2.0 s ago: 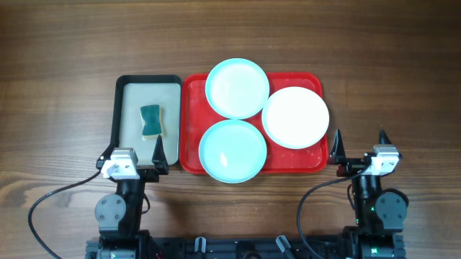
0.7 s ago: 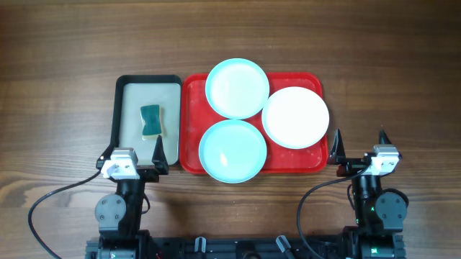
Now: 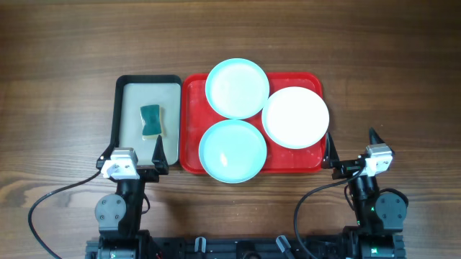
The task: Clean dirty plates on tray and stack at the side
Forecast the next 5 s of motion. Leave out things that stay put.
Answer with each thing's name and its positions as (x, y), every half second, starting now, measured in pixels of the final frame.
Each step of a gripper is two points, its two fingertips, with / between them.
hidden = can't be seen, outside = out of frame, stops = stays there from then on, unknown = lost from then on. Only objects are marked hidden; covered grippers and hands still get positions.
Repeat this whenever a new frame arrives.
robot's left gripper: (120, 137)/(158, 137) (129, 135)/(166, 139) (119, 124)/(158, 125) (127, 104)/(164, 95) (145, 117)/(158, 112) (120, 120)/(135, 110) (119, 120)/(135, 109) (123, 125)/(136, 117) (125, 123)/(137, 116) stops
robot's right gripper: (329, 133)/(369, 128) (327, 132)/(364, 128) (329, 111)/(365, 106) (317, 66)/(350, 67) (278, 84)/(305, 78) (273, 84)/(297, 78) (270, 49)/(285, 45) (263, 58)/(279, 54) (267, 77)/(276, 75) (267, 84)/(271, 83) (267, 83)/(269, 83)

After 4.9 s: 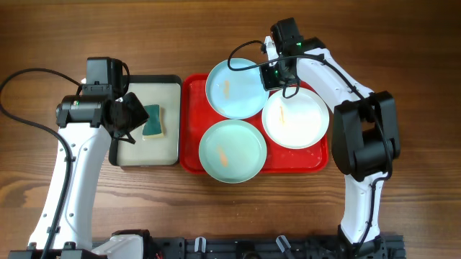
green and yellow sponge: (151, 122) (151, 122) (151, 122) (151, 121) (149, 115) (140, 92) (137, 94) (140, 110) (139, 108) (137, 106) (136, 104)
robot's left gripper: (127, 123)/(138, 116) (134, 117)/(142, 114) (147, 118)/(159, 116) (149, 120)/(159, 118) (155, 124)/(155, 124) (142, 97)/(142, 97) (139, 99)/(139, 99) (142, 114)/(142, 114) (142, 113)/(142, 113) (138, 111)/(138, 111) (137, 108)/(137, 108)

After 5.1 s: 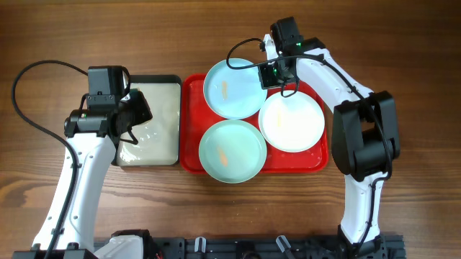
green and yellow sponge: (136, 104) (135, 102) (148, 94) (165, 86) (192, 82) (204, 96) (208, 99) (209, 96) (211, 88) (212, 97) (226, 100)
light blue plate: (235, 89) (234, 89) (224, 93) (216, 97) (216, 97) (217, 97) stops
robot's left gripper: (137, 108)/(137, 108) (134, 105)/(134, 105) (154, 79)/(154, 79) (161, 90)/(161, 90) (200, 83)/(200, 83) (205, 96)/(205, 96) (209, 97)/(209, 97) (217, 96)/(217, 96) (214, 88)/(214, 88) (212, 99)/(212, 99) (233, 100)/(233, 100)
robot's right gripper: (265, 81)/(265, 81) (264, 82)/(264, 82) (258, 83)/(258, 83) (246, 89)/(246, 89) stops

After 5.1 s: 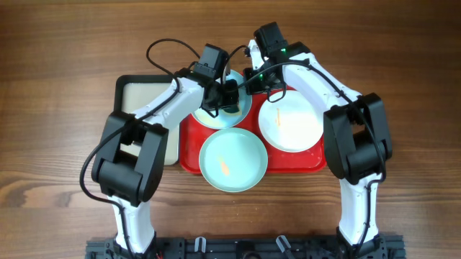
green and yellow sponge: (230, 100) (216, 100) (211, 107) (213, 112) (211, 108) (184, 93) (145, 103) (138, 103) (133, 100) (142, 95) (127, 100)
light blue plate: (220, 99) (220, 99) (220, 99) (221, 99) (221, 99) (220, 100) (222, 99) (225, 95) (226, 93) (226, 89) (215, 73)
robot's left gripper: (236, 101)/(236, 101) (213, 94)/(213, 94) (208, 108)/(208, 108) (213, 110)/(213, 109) (220, 109)/(221, 109) (177, 96)/(177, 96) (146, 101)/(146, 101) (133, 102)/(133, 102) (128, 97)/(128, 97) (143, 89)/(143, 89) (125, 97)/(125, 97)
robot's right gripper: (248, 88)/(249, 88) (248, 88)/(248, 88) (248, 88)/(249, 88) (249, 88)/(249, 88) (249, 88)/(250, 88) (248, 89)/(249, 89) (250, 88)/(250, 88) (254, 85)/(255, 85) (254, 85)/(256, 84) (254, 87)/(255, 87) (247, 54)/(247, 54)

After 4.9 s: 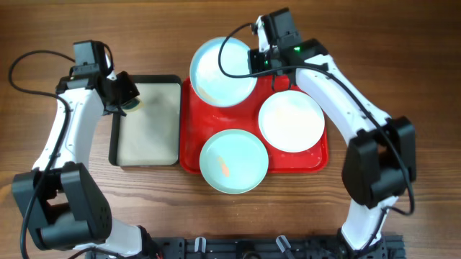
green and yellow sponge: (129, 99) (118, 103) (113, 107) (112, 107) (112, 107) (112, 107) (118, 104) (137, 99) (137, 99) (139, 99) (141, 99)
light blue plate: (223, 72) (179, 75) (153, 64) (145, 61) (143, 61) (143, 62) (194, 72) (314, 34) (349, 36) (351, 49) (358, 66)
robot's left gripper: (130, 95)/(130, 95) (119, 98)/(119, 98) (112, 104)/(112, 104) (112, 104)/(112, 104) (112, 104)/(112, 104) (112, 104)/(112, 104) (121, 99)/(121, 99) (138, 95)/(138, 95) (138, 94)/(138, 94) (138, 94)/(139, 94) (142, 94)/(142, 94)
robot's right gripper: (254, 62)/(254, 62) (207, 65)/(208, 65) (184, 46)/(184, 46) (164, 42)/(164, 41) (164, 42)/(164, 41) (166, 43)/(166, 43) (213, 53)/(213, 53) (351, 37)/(351, 37) (393, 41)/(393, 41) (383, 53)/(383, 53) (393, 74)/(395, 75)

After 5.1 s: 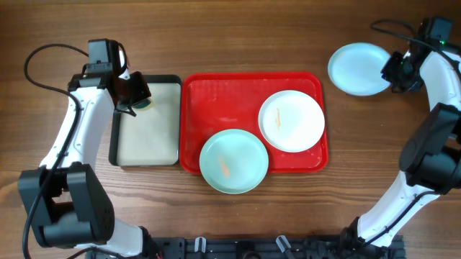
mint green plate: (234, 161) (234, 161) (234, 161) (234, 161) (234, 161) (232, 157) (227, 150) (222, 128) (219, 107) (218, 114) (218, 114)
robot's right gripper: (387, 76)/(396, 82) (313, 72)/(332, 75) (270, 110)/(287, 109) (272, 123)/(287, 123) (262, 150)/(275, 147) (266, 159)/(278, 157) (265, 164)/(267, 164) (251, 101)/(251, 101) (246, 107)/(253, 106) (243, 92)/(258, 88) (248, 103)/(251, 102)

